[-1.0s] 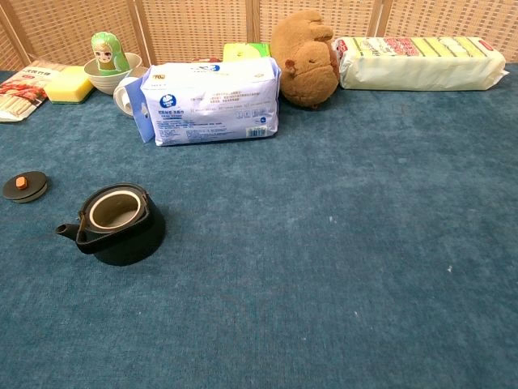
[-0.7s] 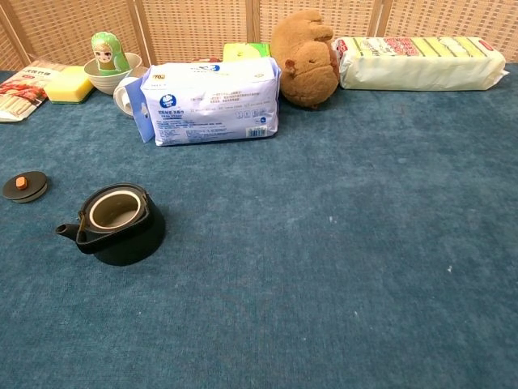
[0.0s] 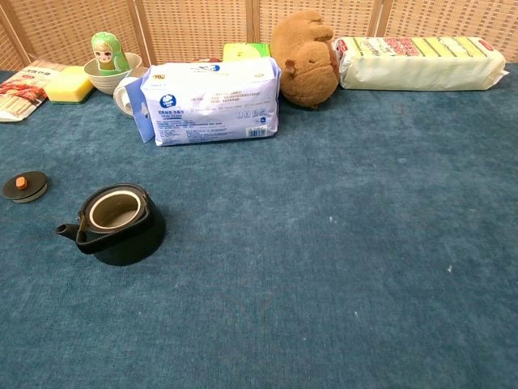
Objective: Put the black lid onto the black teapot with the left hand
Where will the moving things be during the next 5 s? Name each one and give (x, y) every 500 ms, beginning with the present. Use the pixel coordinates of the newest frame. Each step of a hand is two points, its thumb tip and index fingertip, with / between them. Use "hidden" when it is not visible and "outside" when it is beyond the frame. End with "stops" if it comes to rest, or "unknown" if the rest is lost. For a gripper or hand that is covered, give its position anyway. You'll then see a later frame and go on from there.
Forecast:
black lid with orange knob: (25, 186) (25, 186) (25, 186) (25, 186) (25, 186) (25, 186) (26, 186) (23, 189) (21, 174) (64, 150) (114, 150)
left robot hand: outside (0, 166)/(15, 109) (0, 189)/(36, 147) (0, 196)/(39, 157) (3, 200)/(42, 163) (8, 202)/(46, 167) (10, 201)/(47, 171) (8, 205)/(45, 176) (6, 190)/(42, 160) (44, 165)/(87, 138) (91, 163)/(142, 139)

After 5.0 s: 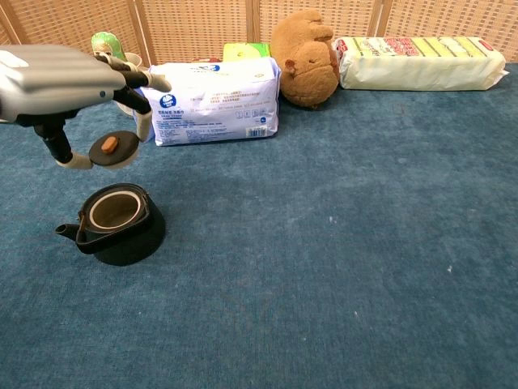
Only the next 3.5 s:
black lid with orange knob: (114, 150) (121, 184) (118, 195) (115, 200) (111, 203) (113, 208) stops
left robot hand: (91, 163)/(142, 139) (97, 196)/(151, 174) (93, 208)/(148, 185) (88, 214)/(144, 190) (83, 218)/(145, 183) (63, 215)/(158, 138) (21, 169)/(108, 68) outside

